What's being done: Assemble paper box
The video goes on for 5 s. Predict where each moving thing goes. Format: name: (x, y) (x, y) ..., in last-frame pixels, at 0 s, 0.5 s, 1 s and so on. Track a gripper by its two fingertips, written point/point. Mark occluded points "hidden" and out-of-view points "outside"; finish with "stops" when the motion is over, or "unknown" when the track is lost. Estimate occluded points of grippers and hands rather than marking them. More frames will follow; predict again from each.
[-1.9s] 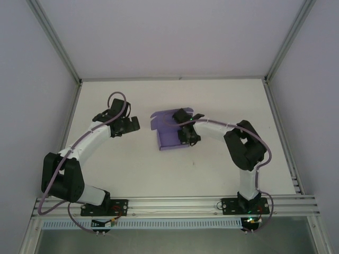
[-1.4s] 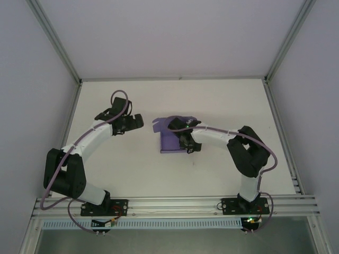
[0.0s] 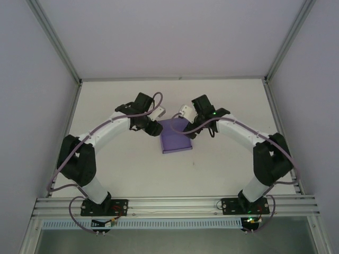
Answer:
purple paper box: (175, 135) (174, 132) (175, 129) (177, 125) (177, 123) (176, 124) (175, 129) stops
robot's left gripper: (153, 123)/(160, 128) (158, 123)/(158, 123) (157, 120)/(157, 120) (163, 113)/(164, 113) (165, 112)/(165, 112) (164, 120)/(166, 120) (152, 119)/(170, 120) (148, 111)/(164, 108) (156, 124)/(166, 121) (159, 126)/(164, 124) (162, 126)/(164, 124)
robot's right gripper: (187, 129)/(195, 114) (190, 122)/(193, 117) (190, 120)/(191, 120) (190, 114)/(191, 114) (188, 111)/(190, 112) (188, 120)/(189, 120) (187, 122)/(189, 123) (185, 128)/(188, 128) (184, 132)/(191, 132) (185, 136)/(203, 134) (186, 119)/(201, 123)

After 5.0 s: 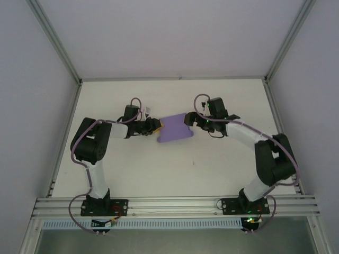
purple paper box: (175, 128) (175, 129) (181, 123) (188, 117) (190, 120) (193, 121) (190, 126) (185, 133) (179, 140) stops
robot's left gripper: (161, 126)/(164, 124) (161, 126)/(163, 124) (159, 125)/(167, 121) (163, 111)/(178, 122) (177, 119)/(187, 138) (180, 121)/(183, 129) (177, 125)/(180, 132) (167, 137)/(169, 143) (170, 138)/(171, 144) stops
robot's right gripper: (186, 119)/(201, 123) (178, 121)/(186, 127) (179, 119)/(183, 123) (193, 112)/(198, 117) (201, 113)/(204, 120) (199, 116)/(202, 124) (204, 104)/(217, 114) (202, 109)/(217, 107) (193, 124)/(201, 119) (194, 129)/(198, 126) (193, 128)/(195, 126)

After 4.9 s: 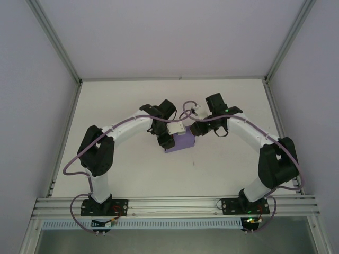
robot's left gripper: (170, 138)/(172, 144) (170, 138)/(172, 144) (170, 137)/(172, 144) (169, 132)/(174, 146) (154, 120)/(165, 131) (155, 133)/(159, 135) (158, 134)/(159, 134) (160, 133)/(160, 133) (161, 133)/(161, 133) (162, 137)/(162, 137) (164, 139)/(164, 139)
robot's right gripper: (192, 129)/(195, 127) (192, 126)/(193, 126) (192, 127)/(192, 127) (192, 129)/(192, 129) (190, 130)/(190, 130) (190, 130)/(190, 130) (190, 130)/(190, 130) (190, 130)/(190, 130) (191, 131)/(191, 131) (191, 132)/(192, 132) (189, 141)/(202, 140)

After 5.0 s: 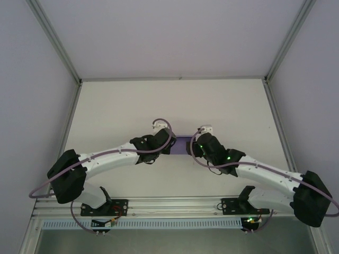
robot's left gripper: (164, 139)/(164, 139) (164, 139)/(164, 139) (163, 140)/(167, 142) (157, 142)/(175, 151) (157, 137)/(171, 140) (166, 141)/(168, 141) (167, 140)/(168, 140) (157, 134)/(172, 137) (138, 117)/(158, 119) (125, 125)/(145, 127) (121, 126)/(142, 127)
robot's right gripper: (189, 141)/(202, 140) (190, 127)/(202, 129) (190, 132)/(197, 134) (191, 132)/(196, 134) (190, 133)/(196, 134) (192, 135)/(195, 136) (194, 136)/(197, 136) (191, 136)/(199, 135) (177, 143)/(188, 127) (179, 150)/(179, 132) (179, 136)/(179, 124)

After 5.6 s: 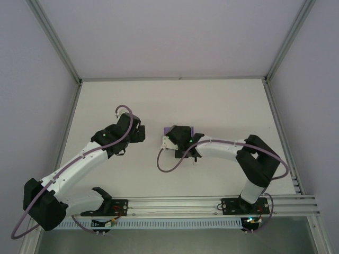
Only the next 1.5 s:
robot's left gripper: (118, 127)/(139, 127) (111, 122)/(131, 120) (97, 124)/(115, 119) (104, 126)/(122, 123)
robot's right gripper: (180, 147)/(181, 129) (187, 138)/(199, 122) (225, 124)/(244, 125) (224, 123)/(241, 125)

